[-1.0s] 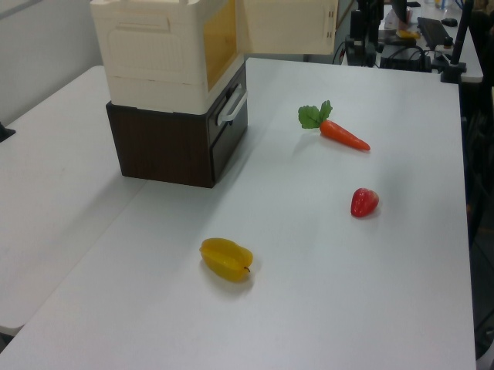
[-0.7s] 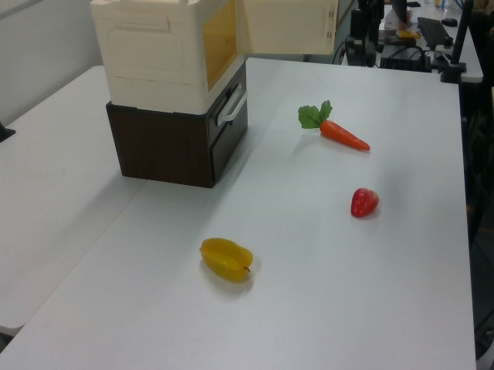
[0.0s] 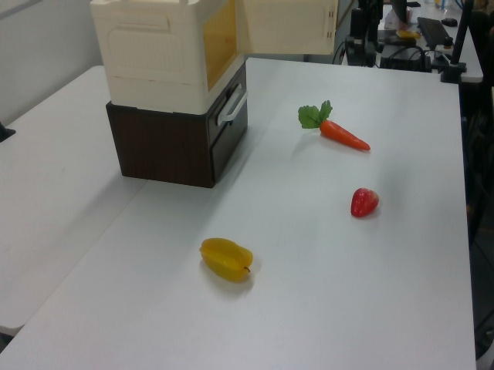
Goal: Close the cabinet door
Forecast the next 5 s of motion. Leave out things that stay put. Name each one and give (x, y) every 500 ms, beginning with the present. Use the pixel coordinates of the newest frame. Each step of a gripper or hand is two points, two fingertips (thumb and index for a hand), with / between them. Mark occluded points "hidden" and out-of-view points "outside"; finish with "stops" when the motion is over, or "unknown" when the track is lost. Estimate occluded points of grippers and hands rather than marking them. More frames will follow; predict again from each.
cream cabinet door: (289, 24) (289, 24) (289, 24) (289, 24) (289, 24) (288, 25) (283, 31) (273, 37) (241, 41) (223, 41) (223, 41)
human hand: outside outside outside outside outside outside (491, 22)/(487, 18) (490, 25)/(485, 21) (486, 27)/(481, 22) (485, 28)/(479, 23) (489, 34)/(484, 30)
gripper: (372, 44)/(360, 56) (368, 51)/(365, 56) (362, 46)/(362, 46) (368, 35)/(368, 35) (352, 20)/(352, 20) (320, 24)/(320, 25) (300, 33)/(301, 33) (283, 41)/(283, 41) (244, 54)/(244, 55) (220, 60)/(220, 60) (220, 59)/(220, 59)

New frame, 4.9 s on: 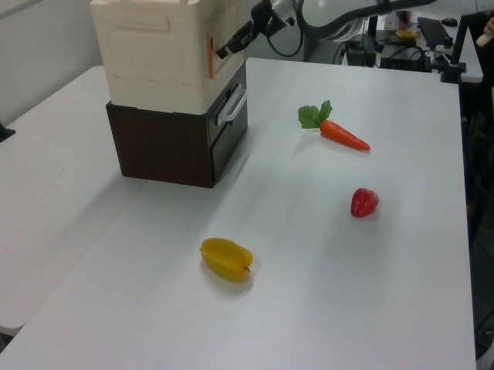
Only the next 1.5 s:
gripper: (219, 57)/(219, 58) (267, 64)/(267, 64) (332, 62)/(329, 64) (349, 56)/(337, 67)

